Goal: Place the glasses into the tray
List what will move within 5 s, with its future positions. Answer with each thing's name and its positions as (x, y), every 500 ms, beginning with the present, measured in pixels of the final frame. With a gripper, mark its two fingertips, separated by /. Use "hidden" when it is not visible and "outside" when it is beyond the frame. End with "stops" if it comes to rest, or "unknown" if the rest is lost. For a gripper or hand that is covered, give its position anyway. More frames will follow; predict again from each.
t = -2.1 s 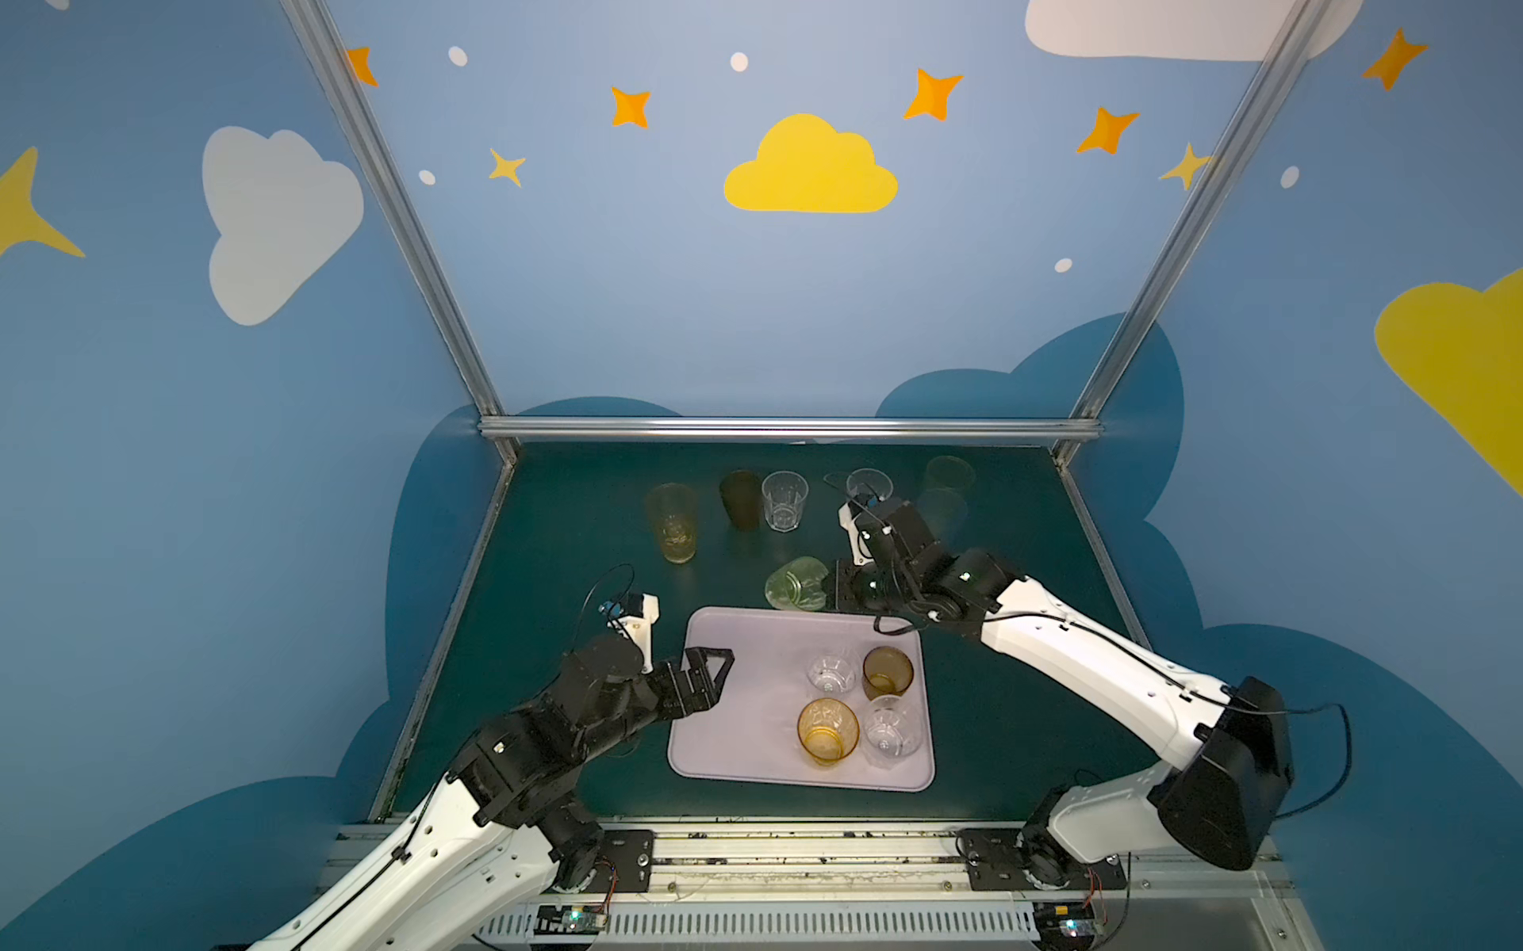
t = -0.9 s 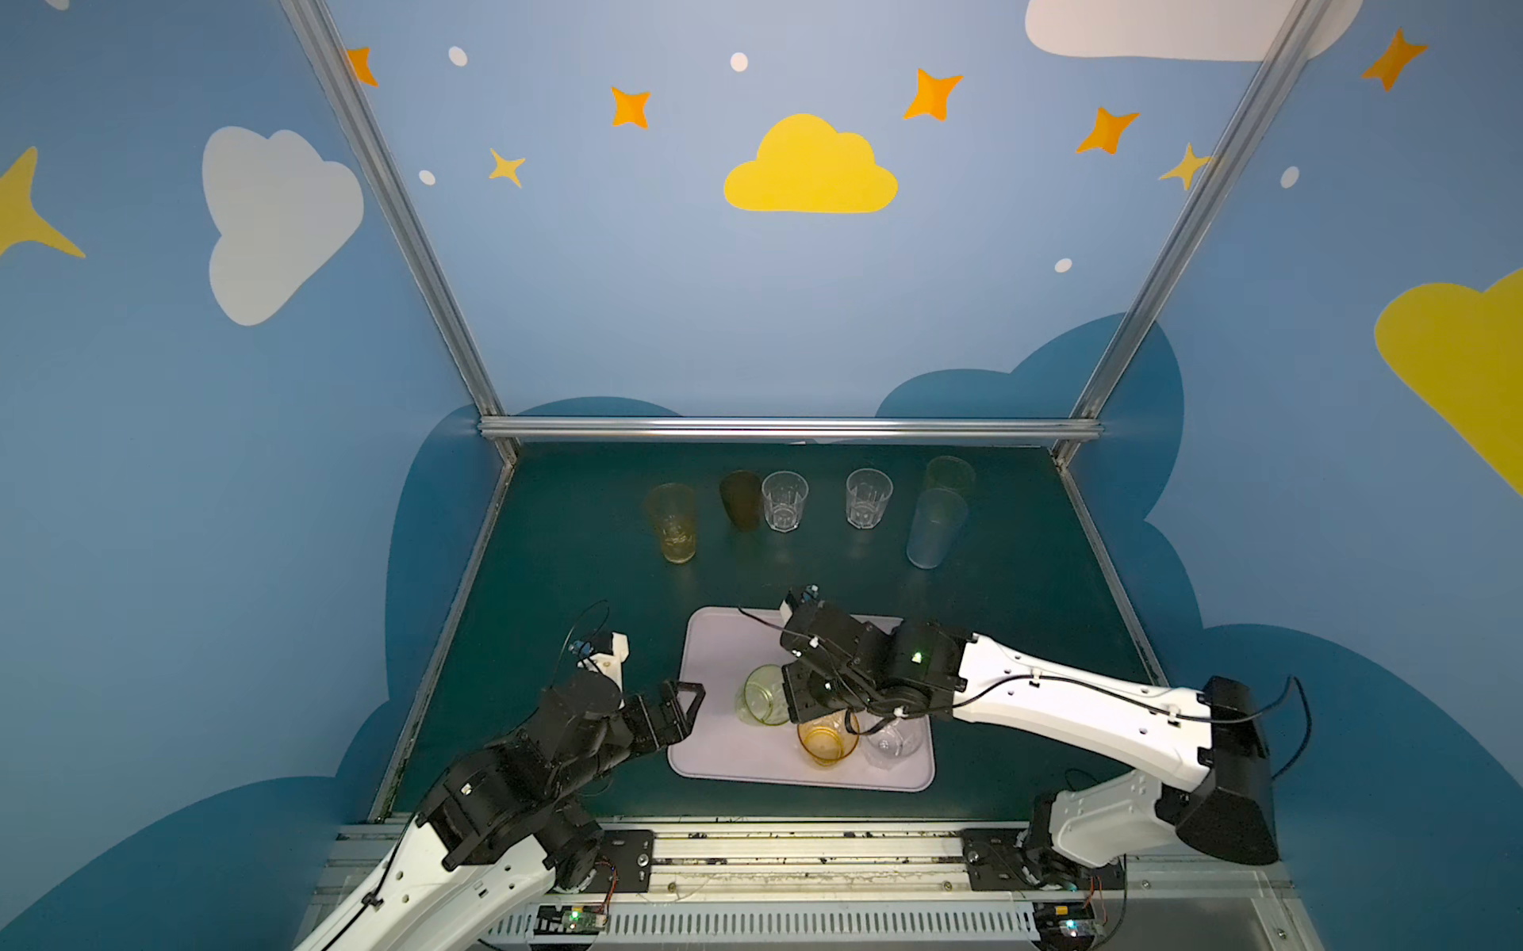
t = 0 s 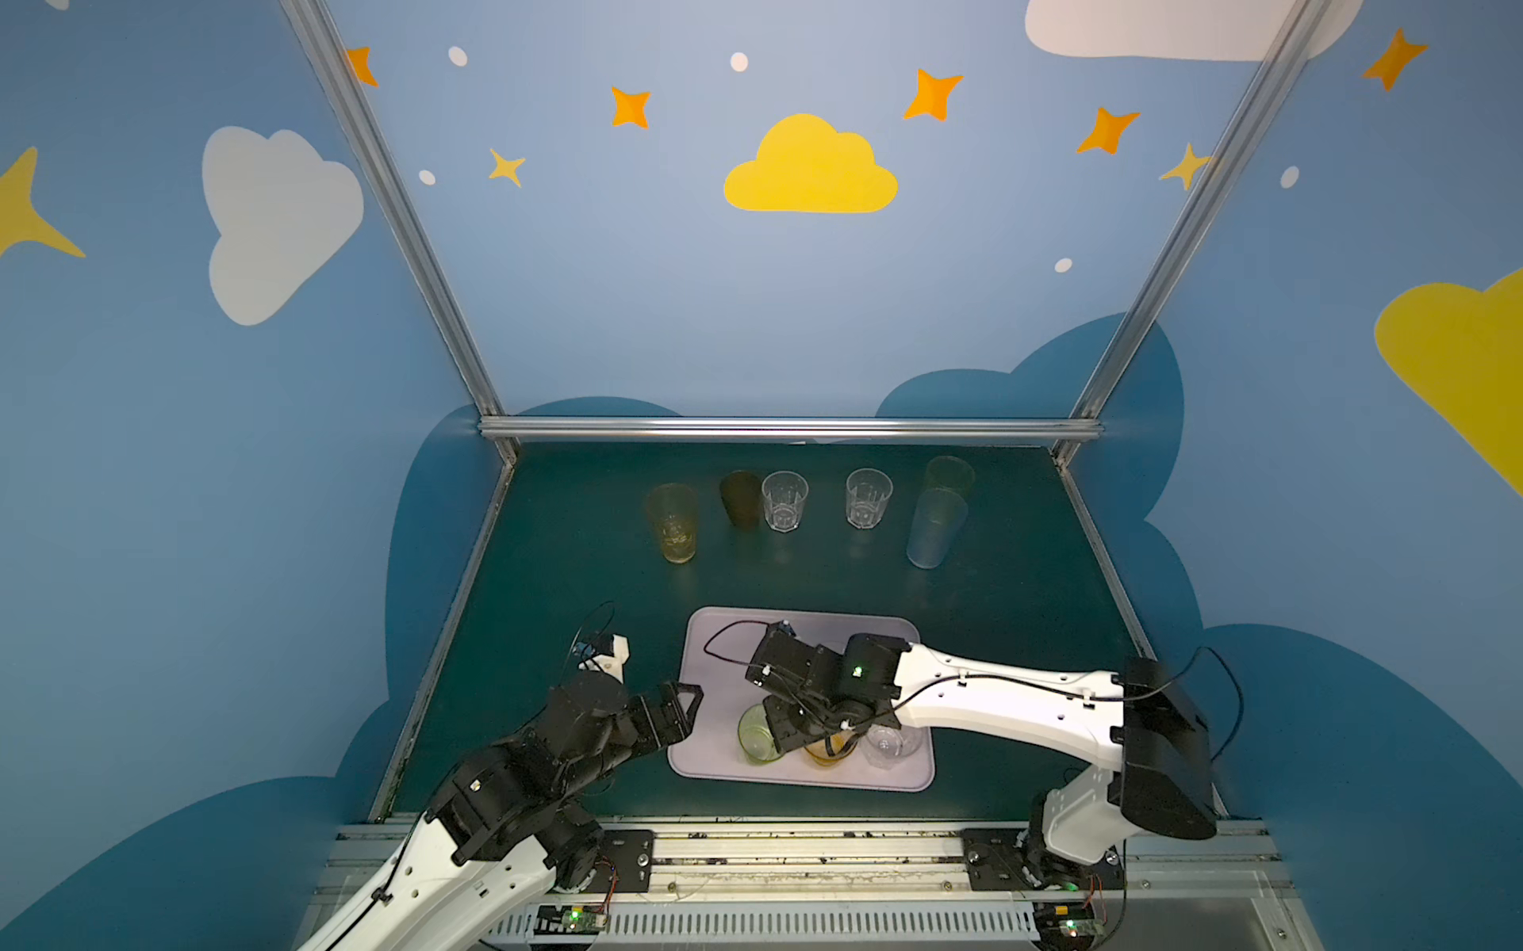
left gripper: (702, 687)/(685, 730) (701, 687)/(685, 730) (700, 687)/(685, 730) (700, 687)/(685, 730) (700, 687)/(685, 730) (700, 687)/(685, 730) (700, 687)/(685, 730) (702, 685)/(688, 730) (724, 657)/(715, 699) (774, 595)/(770, 634) (841, 519)/(840, 555)
right gripper: (773, 725)/(785, 744) (768, 728)/(781, 745) (762, 731)/(775, 746) (764, 737)/(778, 749) (764, 737)/(778, 749) (759, 737)/(783, 744) (759, 728)/(797, 725) (769, 666)/(785, 704) (824, 627)/(833, 671) (885, 626)/(889, 668) (919, 647)/(924, 692)

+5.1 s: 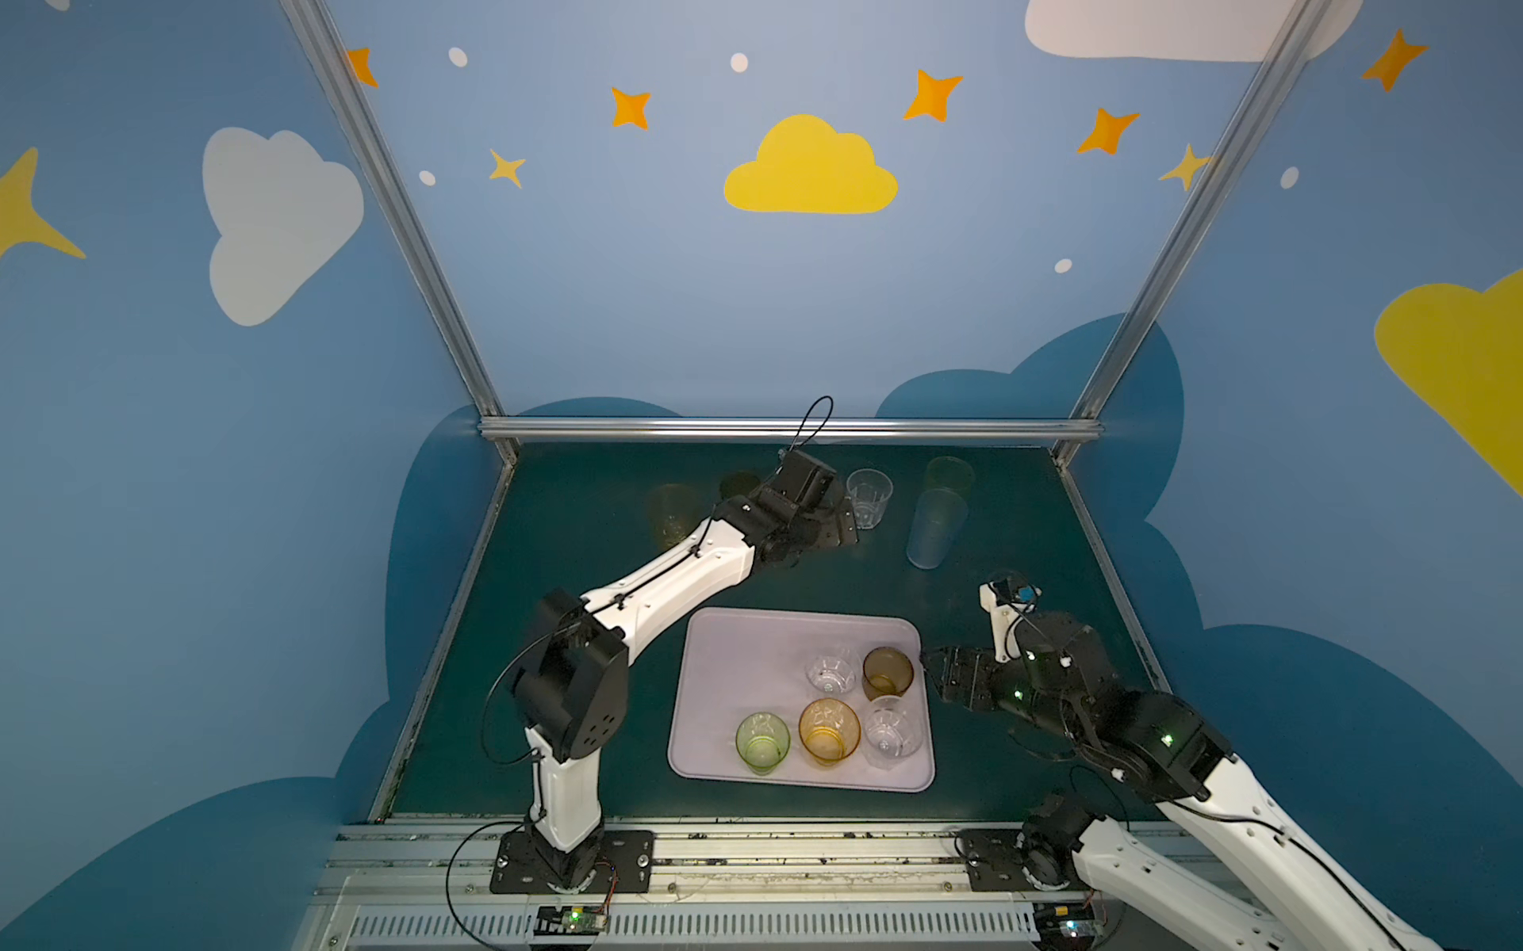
left gripper: (854, 504)/(854, 540) (859, 490)/(857, 518) (861, 485)/(854, 506) stops
right gripper: (926, 651)/(930, 697) (938, 668)/(949, 713) (949, 675)/(964, 720) stops

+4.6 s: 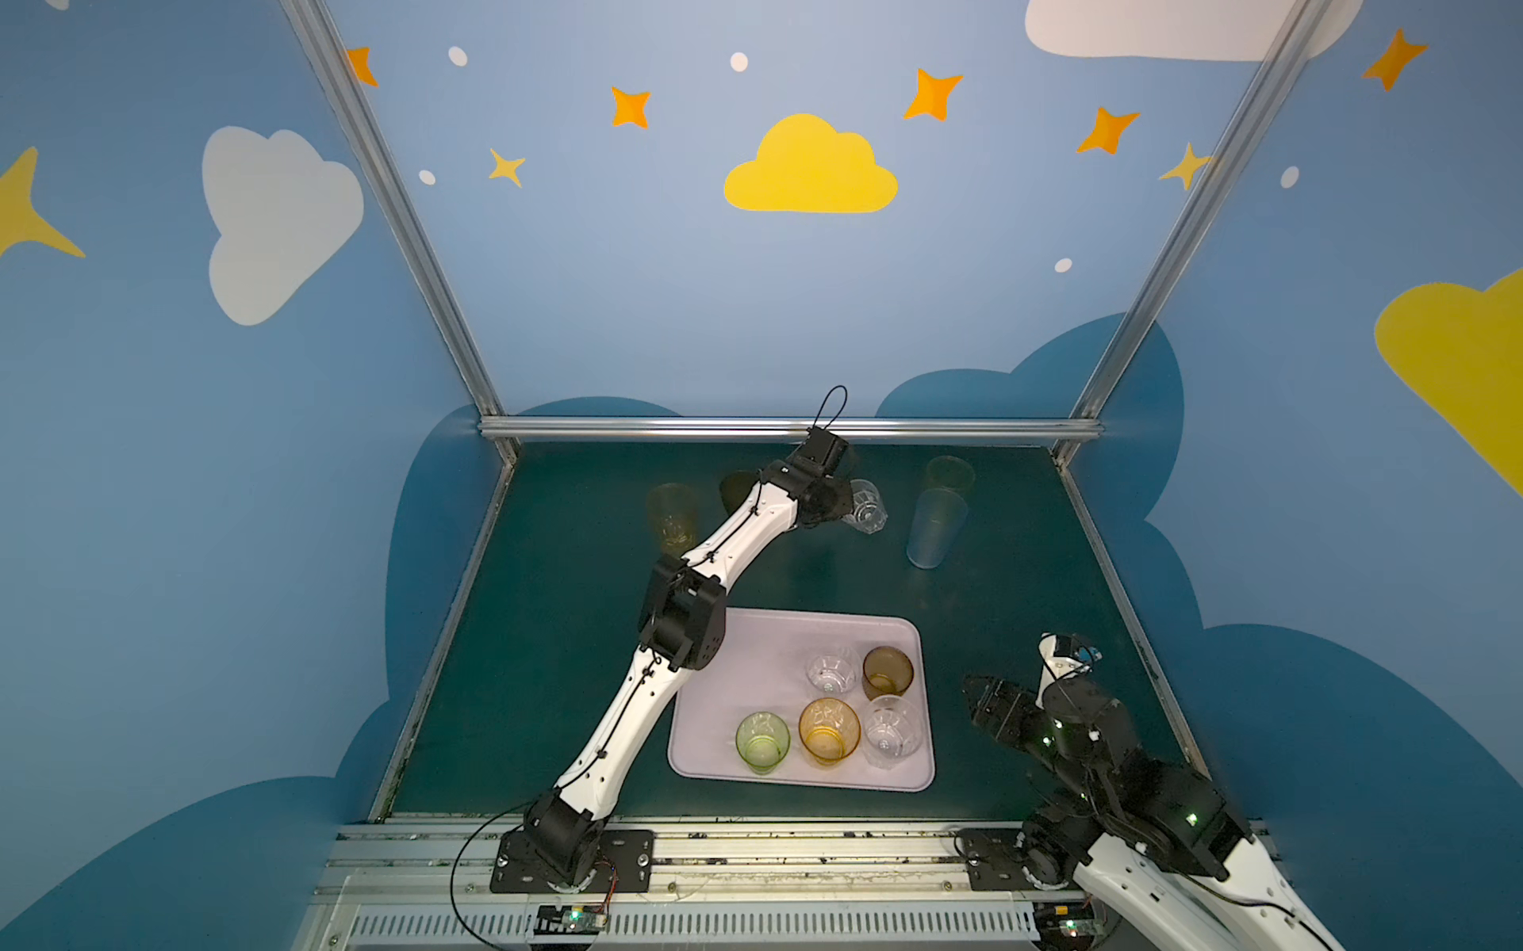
clear faceted glass: (864, 504) (861, 507) (856, 501) (845, 499) (817, 522) (773, 566) (739, 607) (731, 646) (723, 677) stops
left gripper: (854, 495)/(847, 511) (851, 496)/(844, 513) (846, 490)/(839, 508) (828, 493)/(820, 512) (794, 522)/(784, 542) (749, 569)/(739, 591) (721, 594)/(713, 633) (708, 606)/(703, 640) (695, 620)/(693, 652) (690, 638)/(687, 674) (700, 651)/(694, 680)
right gripper: (964, 680)/(976, 723) (958, 680)/(971, 724) (950, 680)/(966, 725) (942, 676)/(961, 723) (938, 669)/(962, 718) (931, 660)/(960, 711) (921, 650)/(951, 702) stops

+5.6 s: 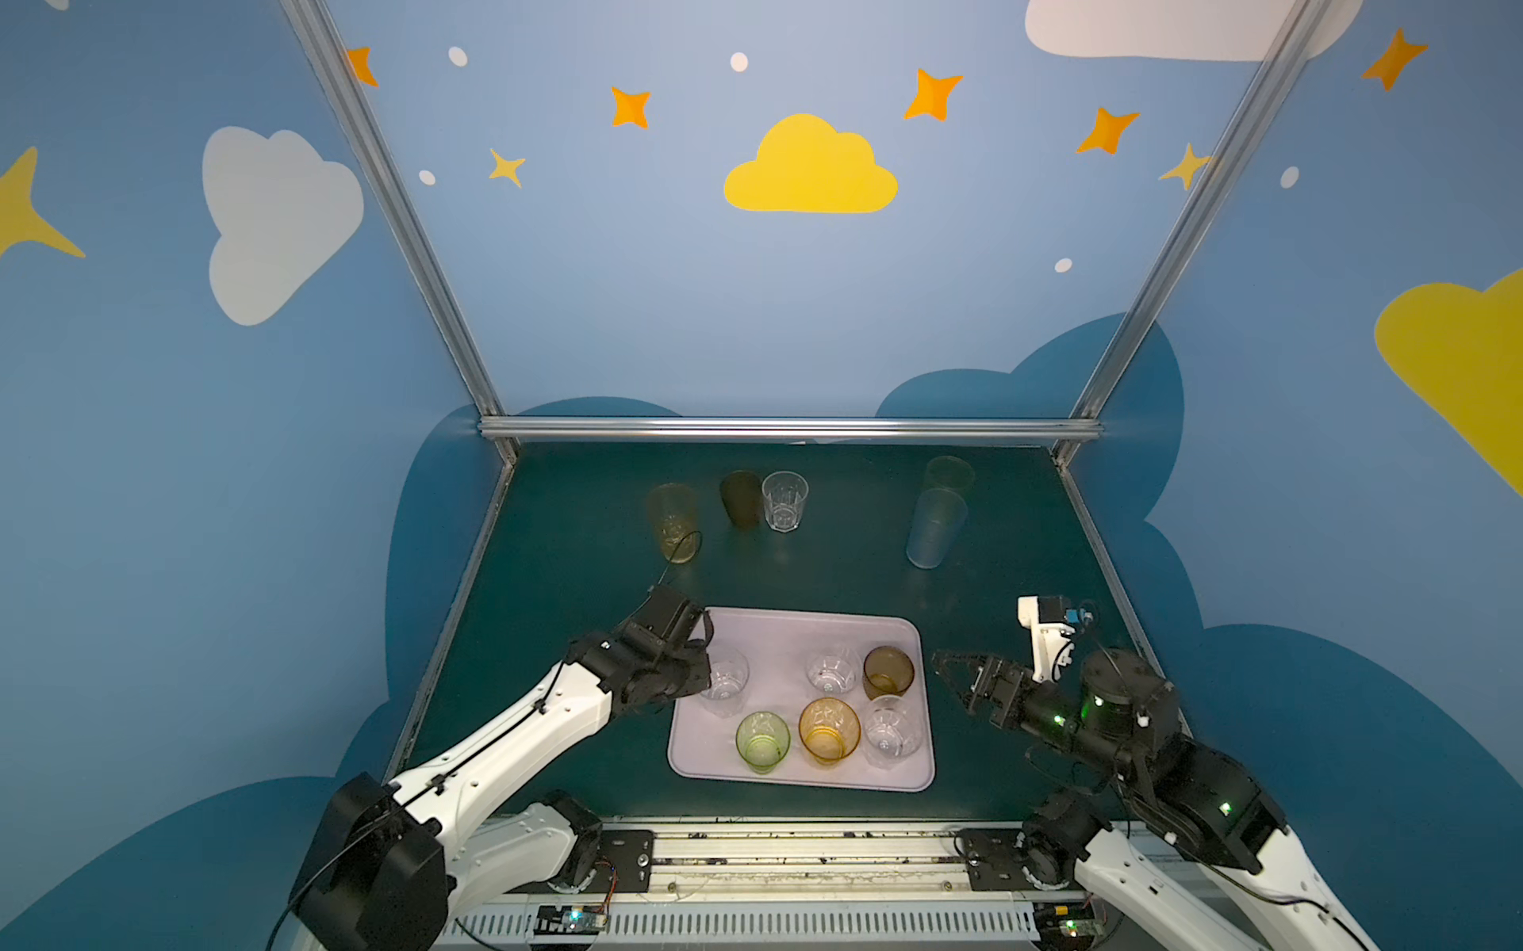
clear faceted glass: (723, 675) (737, 658) (754, 659) (768, 668) stops
left gripper: (712, 668)/(702, 687) (727, 651)/(717, 670) (745, 648)/(736, 667) (761, 645)/(754, 669) (750, 612)/(750, 653) (730, 629)/(721, 673) (726, 640)/(712, 685) stops
right gripper: (933, 656)/(964, 706) (935, 656)/(964, 706) (937, 658)/(966, 707) (931, 652)/(958, 699) (869, 585)/(889, 621) (812, 506)/(811, 533) (799, 489)/(800, 515) (798, 487)/(801, 511) (799, 487)/(803, 508) (803, 490)/(808, 509) (819, 497)/(822, 516)

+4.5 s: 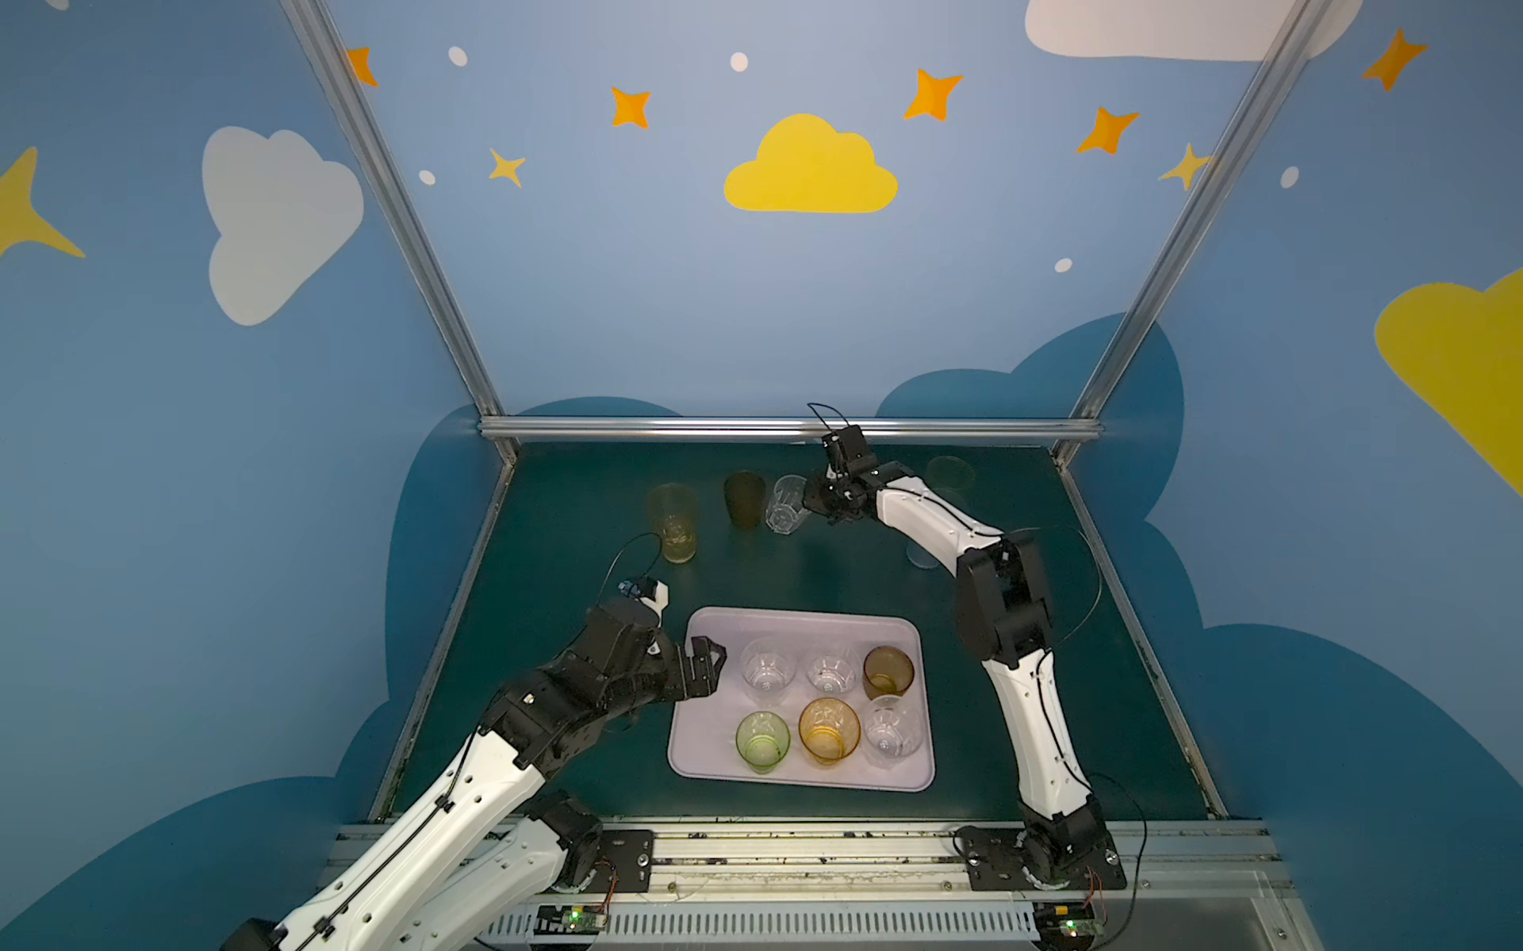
clear faceted glass: (788, 504) (804, 511) (811, 514) (794, 546) (759, 606) (730, 662) (712, 696) (704, 710) (698, 718) (701, 729) (703, 732)
left gripper: (726, 647)/(712, 692) (724, 645)/(710, 690) (716, 642)/(703, 687) (680, 632)/(681, 678) (644, 621)/(659, 667) (625, 614)/(642, 658) stops
right gripper: (802, 490)/(807, 509) (818, 496)/(821, 515) (827, 502)/(831, 521) (812, 536)/(818, 556) (779, 593)/(789, 615) (749, 646)/(762, 671) (725, 681)/(741, 705) (711, 697)/(728, 720) (706, 707)/(721, 728) stops

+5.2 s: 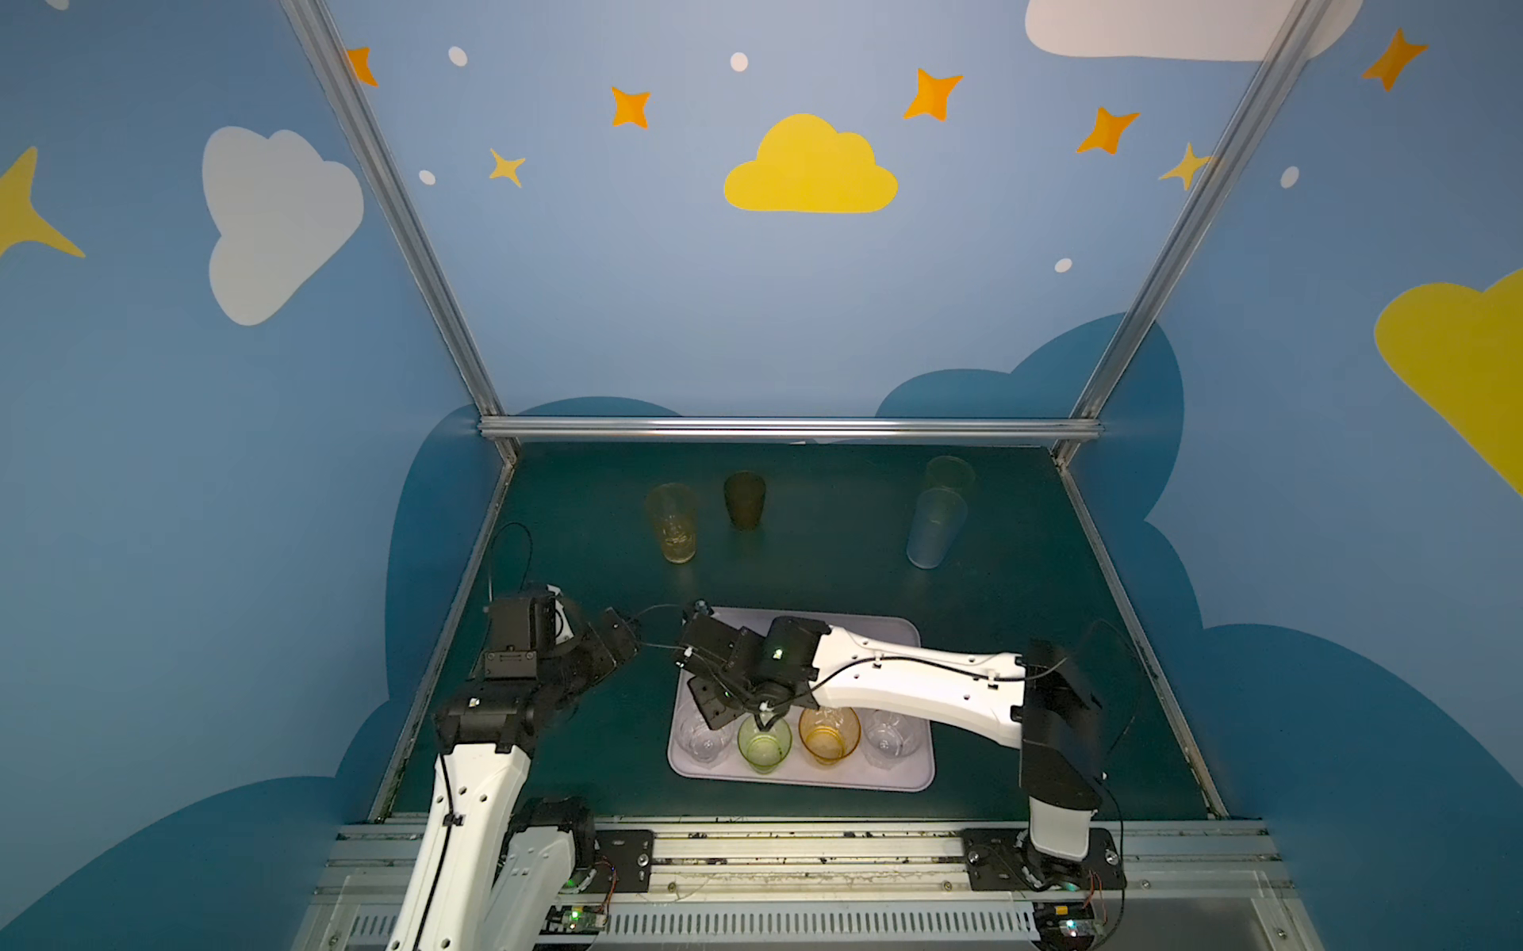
left gripper: (616, 609)/(635, 651) (654, 582)/(666, 624) (693, 556)/(697, 597) (746, 509)/(746, 547) (800, 461)/(795, 497) (792, 473)/(788, 506) (788, 473)/(777, 505) (786, 481)/(770, 509) (776, 486)/(765, 507) (760, 492)/(770, 504) (765, 501)/(774, 513)
right gripper: (702, 716)/(726, 725) (759, 674)/(782, 700) (816, 632)/(838, 675) (857, 641)/(878, 688) (897, 649)/(919, 701) (902, 656)/(921, 706) stops

